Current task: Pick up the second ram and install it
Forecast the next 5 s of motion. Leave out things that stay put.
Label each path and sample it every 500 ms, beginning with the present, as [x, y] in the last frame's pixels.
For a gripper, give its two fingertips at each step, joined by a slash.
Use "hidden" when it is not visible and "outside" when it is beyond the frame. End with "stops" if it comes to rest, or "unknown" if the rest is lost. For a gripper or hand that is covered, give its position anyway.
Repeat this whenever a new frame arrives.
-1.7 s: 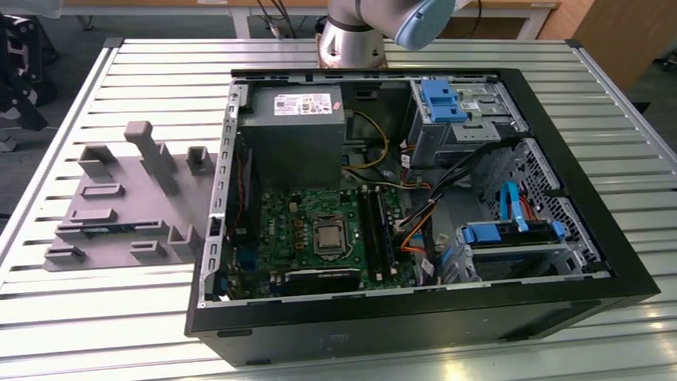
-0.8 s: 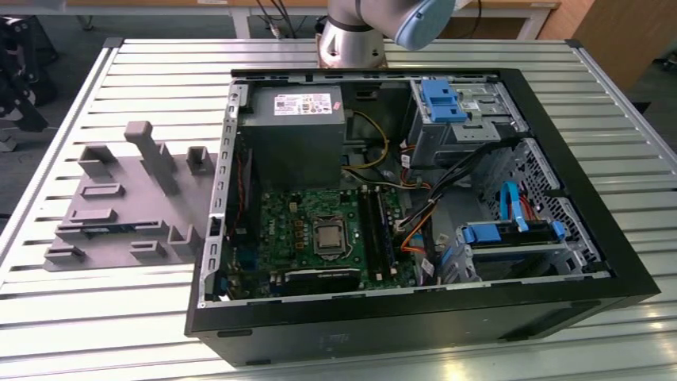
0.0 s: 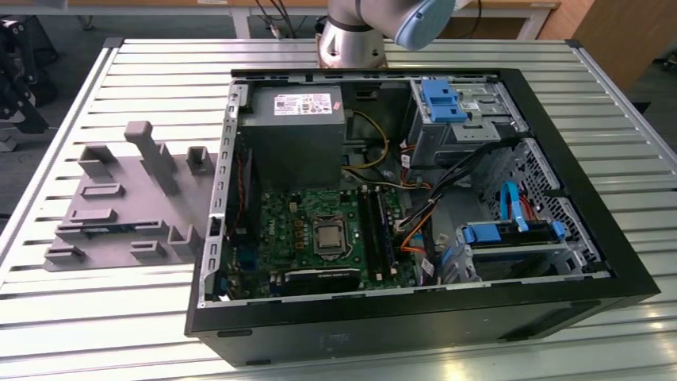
gripper: [35, 146]/[34, 146] [38, 143]/[33, 152] [43, 146]/[35, 160] [46, 150]/[36, 168] [48, 155]/[38, 174] [50, 160]/[40, 180] [55, 161]/[40, 189] [57, 166]/[44, 194] stops

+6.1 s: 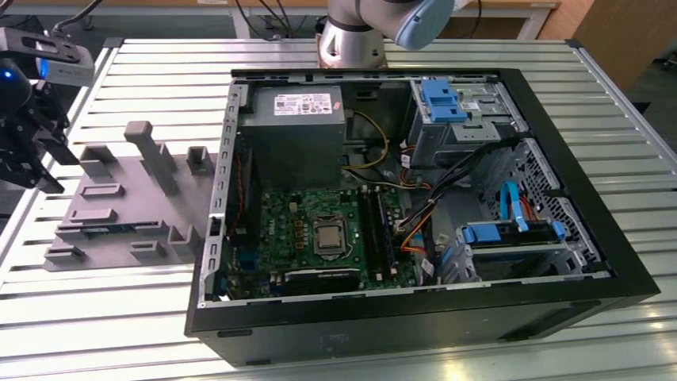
gripper: [68, 177]/[55, 205] [72, 181]/[60, 209] [74, 183]/[62, 211] [74, 183]/[62, 211] [75, 184]/[63, 211] [77, 187]/[65, 214] [79, 191]/[68, 218] stops

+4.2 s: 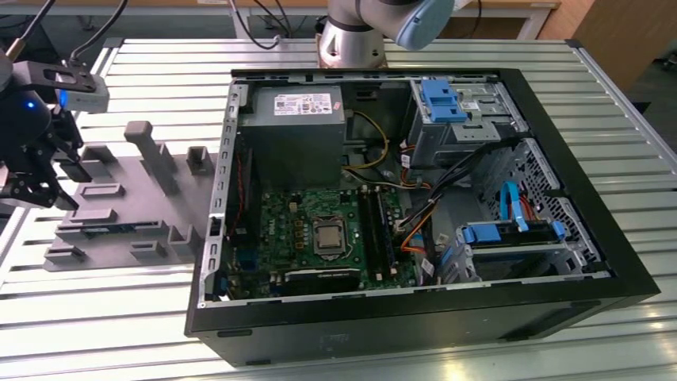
gripper: [82, 194]/[70, 221] [82, 194]/[70, 221] [82, 194]/[71, 221] [85, 198]/[74, 224] [87, 202]/[77, 229] [89, 205]/[79, 232] [90, 206]/[80, 233] [90, 207]/[80, 233] [91, 208]/[81, 234] stops

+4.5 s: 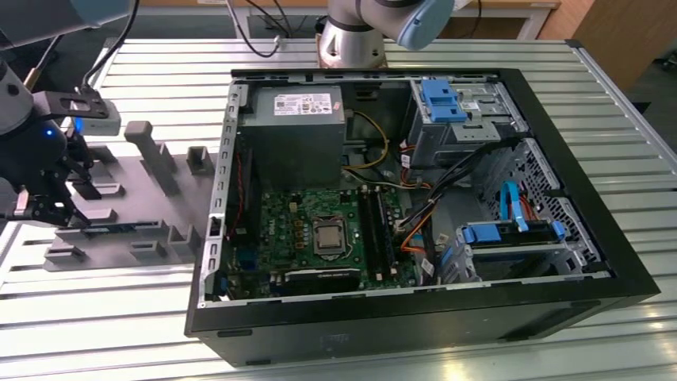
gripper: [93, 211]/[83, 237] [93, 212]/[84, 238] [94, 214]/[85, 240] [97, 219]/[88, 245] [99, 223]/[91, 248] [100, 226]/[93, 247] [100, 230]/[95, 245] [101, 231]/[96, 246] [104, 231]/[99, 246] stops

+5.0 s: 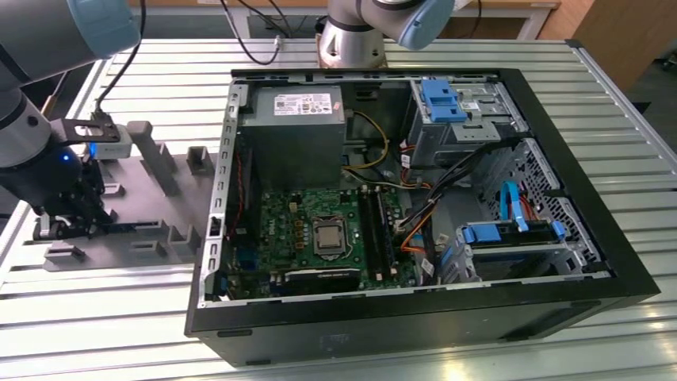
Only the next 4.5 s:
RAM stick: [111, 229] [111, 227] [111, 226] [110, 226] [107, 223] [105, 220] [103, 217] stops
gripper: [105, 234]/[102, 244] [105, 235]/[102, 244] [104, 238]/[103, 241] [103, 238]/[103, 240] [100, 235]/[99, 238] [96, 232]/[95, 234] stops

